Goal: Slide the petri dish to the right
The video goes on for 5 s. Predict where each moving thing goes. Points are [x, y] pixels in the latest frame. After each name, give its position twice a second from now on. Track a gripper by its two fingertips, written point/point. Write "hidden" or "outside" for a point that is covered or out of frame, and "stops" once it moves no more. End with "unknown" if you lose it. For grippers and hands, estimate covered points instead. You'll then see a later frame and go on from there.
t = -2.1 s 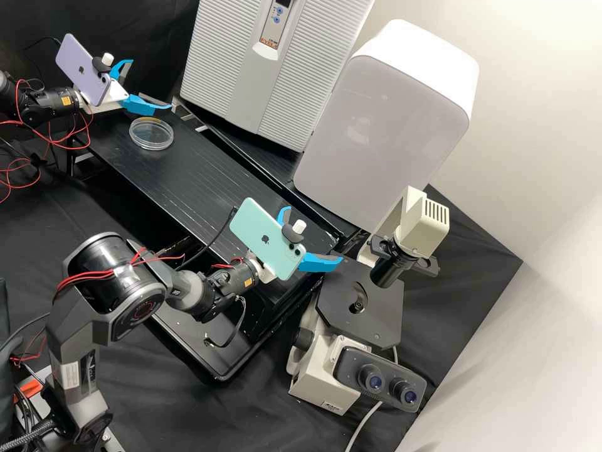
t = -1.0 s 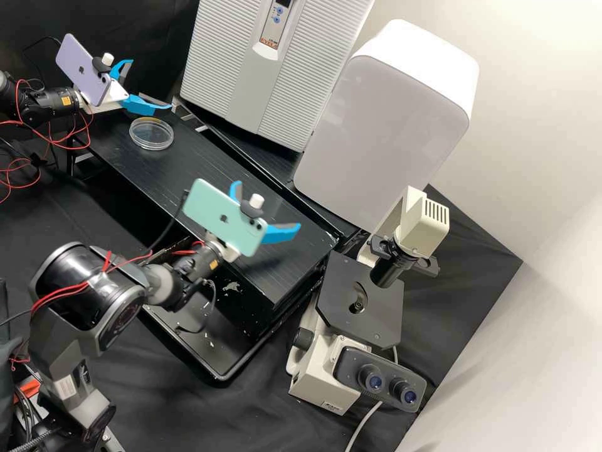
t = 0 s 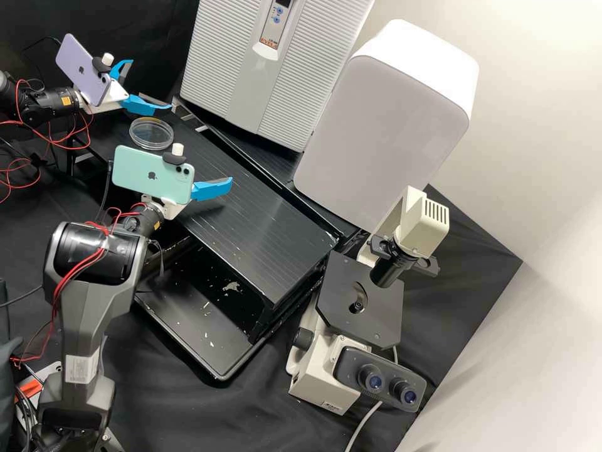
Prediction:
clear petri dish: [151, 134] [151, 134] [151, 134] [151, 134] [151, 134] hidden hidden hidden [180, 149] [198, 172] [221, 195]
robot's right gripper: [231, 181]/[164, 157] [228, 162]/[160, 138] [198, 150]/[126, 130] [193, 150]/[122, 131] [199, 145]/[129, 126] [193, 141]/[141, 128] [193, 141]/[141, 128] [194, 143]/[142, 131] [205, 160]/[155, 148] [209, 181]/[158, 168] [254, 225]/[208, 203]

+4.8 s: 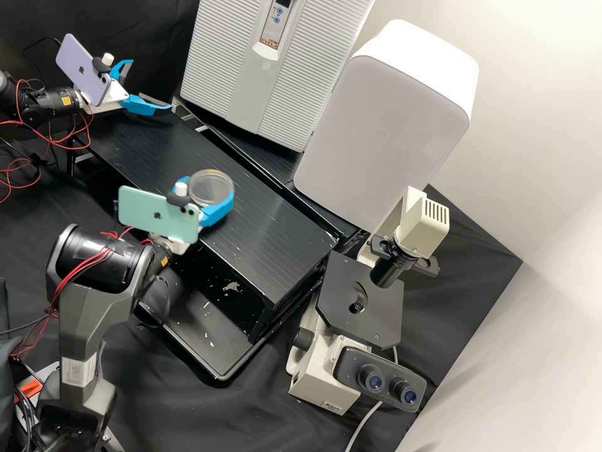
clear petri dish: [210, 187] [242, 210] [241, 208] [243, 214] [246, 220] [251, 222] [256, 224] stops
robot's right gripper: [234, 206]/[185, 189] [266, 235]/[220, 211] [266, 239]/[219, 216] [276, 251]/[213, 219] [277, 252]/[214, 219] [280, 256]/[218, 222] [306, 294]/[251, 243] [295, 266]/[234, 224] [293, 257]/[232, 219] [290, 250]/[246, 223] [288, 250]/[243, 222]

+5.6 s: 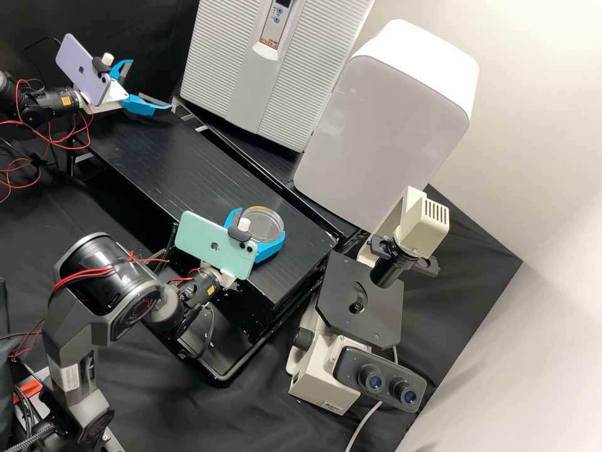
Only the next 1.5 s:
clear petri dish: [261, 225] [262, 232] [264, 239] [265, 243]
robot's right gripper: [286, 248]/[241, 221] [288, 260]/[244, 230] [293, 275]/[234, 232] [295, 276]/[237, 231]

